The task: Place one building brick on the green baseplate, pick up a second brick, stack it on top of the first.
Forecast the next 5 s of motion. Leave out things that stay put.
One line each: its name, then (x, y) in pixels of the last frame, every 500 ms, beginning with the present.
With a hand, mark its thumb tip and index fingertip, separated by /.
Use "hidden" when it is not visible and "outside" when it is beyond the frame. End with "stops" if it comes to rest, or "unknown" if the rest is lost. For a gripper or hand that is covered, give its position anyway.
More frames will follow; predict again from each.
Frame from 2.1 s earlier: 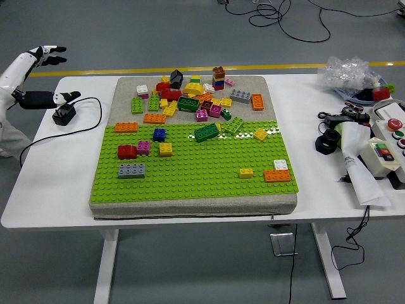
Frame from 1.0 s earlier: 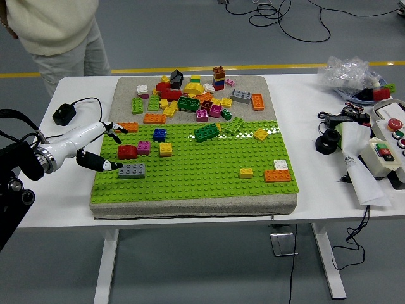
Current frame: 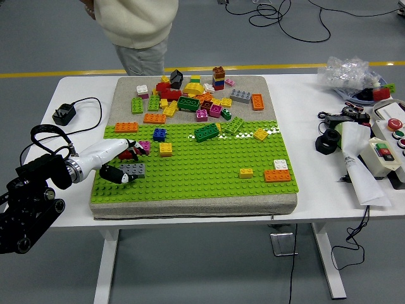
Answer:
gray long brick: (132, 171) (132, 171) (131, 169) (134, 163) (146, 164) (160, 175) (163, 181) stops
robot hand: (137, 176)/(137, 160) (132, 180)/(134, 163) (130, 176)/(131, 162) (133, 170)/(134, 156) (145, 171)/(146, 157) (159, 182)/(160, 168) (162, 188)/(162, 174) (163, 187)/(161, 173) (163, 187)/(161, 174) (162, 187)/(162, 170) (161, 187)/(163, 165)

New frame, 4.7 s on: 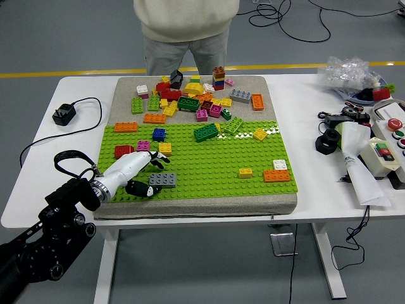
robot hand: (162, 187)/(163, 168) (160, 187)/(163, 162) (165, 189)/(163, 162) (174, 194)/(166, 171) (177, 198)/(167, 177) (176, 199)/(166, 178) (175, 200)/(166, 178) (174, 201)/(165, 178) (169, 184)/(160, 161) (154, 162)/(146, 136) (134, 158)/(129, 126)

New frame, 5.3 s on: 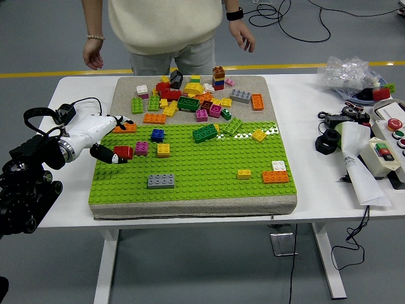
red curved brick: (123, 153) (123, 153) (123, 153) (123, 153) (123, 153) (123, 153) (125, 152) (125, 151) (122, 148) (119, 139) (122, 134)
robot hand: (127, 161)/(125, 129) (119, 164)/(118, 136) (118, 162)/(115, 141) (121, 160)/(118, 142) (121, 161)/(118, 143) (121, 159)/(117, 145) (123, 158)/(117, 145) (123, 156)/(113, 145) (122, 153)/(110, 144) (118, 145)/(111, 134) (121, 140)/(113, 129)
human hand on the left: (103, 63)/(97, 70) (107, 76)/(95, 77) (109, 79)/(80, 79) (107, 77)/(82, 78) (101, 71)/(94, 76) outside outside outside outside outside outside
human hand on the right: (240, 46)/(250, 52) (256, 74)/(267, 75) (251, 75)/(275, 79) (249, 73)/(270, 77) (240, 62)/(246, 67) outside outside outside outside outside outside

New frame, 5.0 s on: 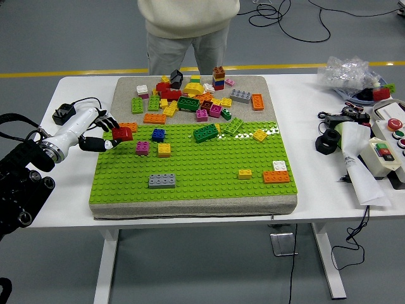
red curved brick: (122, 134) (140, 145) (153, 165) (161, 176) (163, 176) stops
robot hand: (121, 140)/(113, 129) (138, 151)/(131, 139) (151, 172)/(145, 159) (159, 183)/(153, 170) (161, 183)/(155, 170) stops

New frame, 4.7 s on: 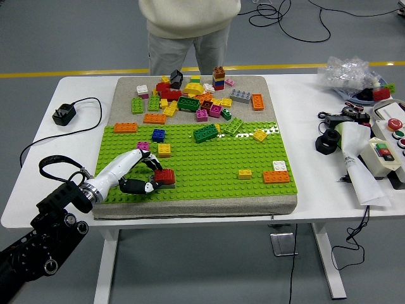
robot hand: (163, 183)/(157, 170) (163, 184)/(158, 169) (163, 182)/(159, 168) (164, 181)/(160, 166) (165, 183)/(161, 163) (168, 187)/(162, 166) (171, 191)/(163, 172) (171, 194)/(163, 175) stops

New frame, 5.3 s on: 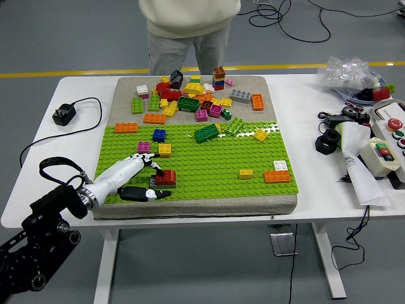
magenta square brick: (143, 148) (143, 148) (143, 148) (143, 148) (143, 148) (143, 148) (143, 148) (143, 149) (143, 156) (142, 160) (142, 160)
robot hand: (171, 193)/(163, 175) (163, 159)/(154, 139) (152, 155)/(145, 125) (141, 157)/(139, 133) (142, 155)/(141, 136) (143, 158)/(145, 137) (138, 154)/(140, 133) (127, 156)/(129, 133) (127, 158)/(130, 134) (130, 163)/(134, 140) (132, 166)/(136, 143)
human hand on the left: outside outside outside outside outside (133, 49)/(130, 60) (173, 89)/(161, 111) (170, 120)/(153, 142) (173, 127)/(151, 149) (159, 98)/(144, 115) (135, 51)/(131, 59)

